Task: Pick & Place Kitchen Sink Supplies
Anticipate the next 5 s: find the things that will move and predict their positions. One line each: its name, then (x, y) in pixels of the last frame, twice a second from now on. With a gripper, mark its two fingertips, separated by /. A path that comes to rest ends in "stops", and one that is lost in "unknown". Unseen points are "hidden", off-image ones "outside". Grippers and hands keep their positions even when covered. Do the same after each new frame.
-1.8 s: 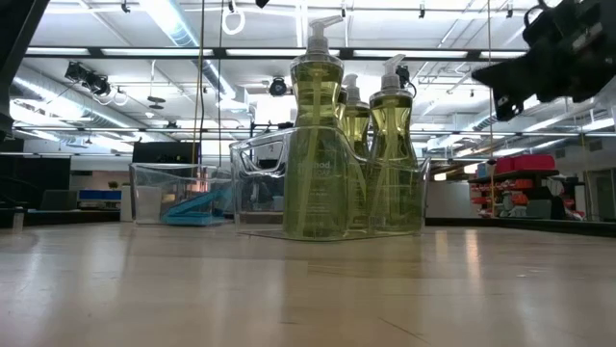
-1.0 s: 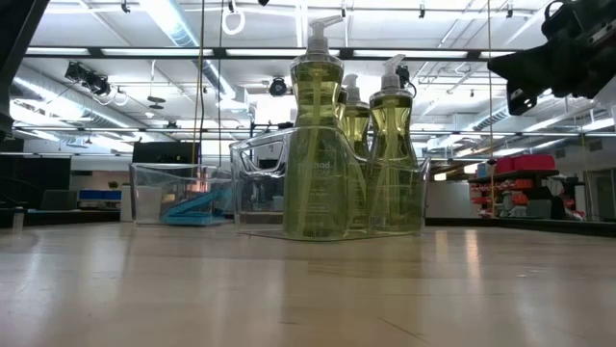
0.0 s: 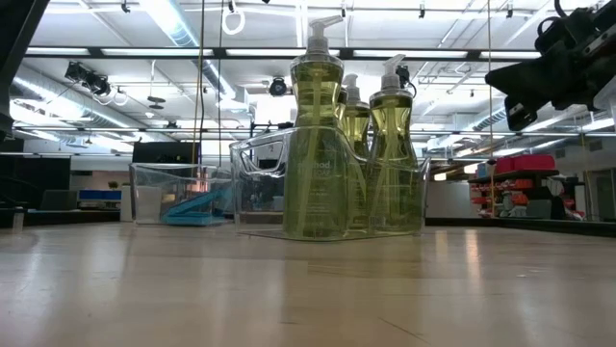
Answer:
robot's left gripper: outside outside outside outside outside outside outside outside outside outside (167, 5)/outside

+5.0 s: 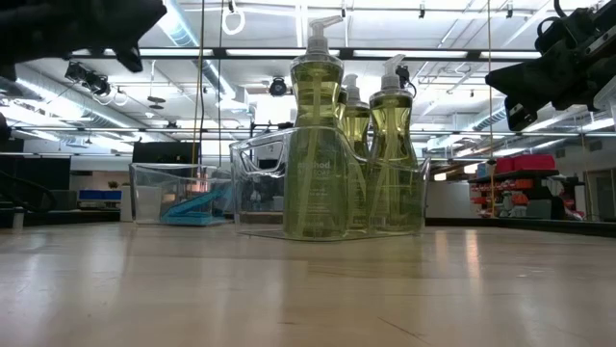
robot's left gripper: (167, 5)/outside (162, 37)/(160, 33) (162, 66)/(160, 63) (161, 82)/(158, 79) stops

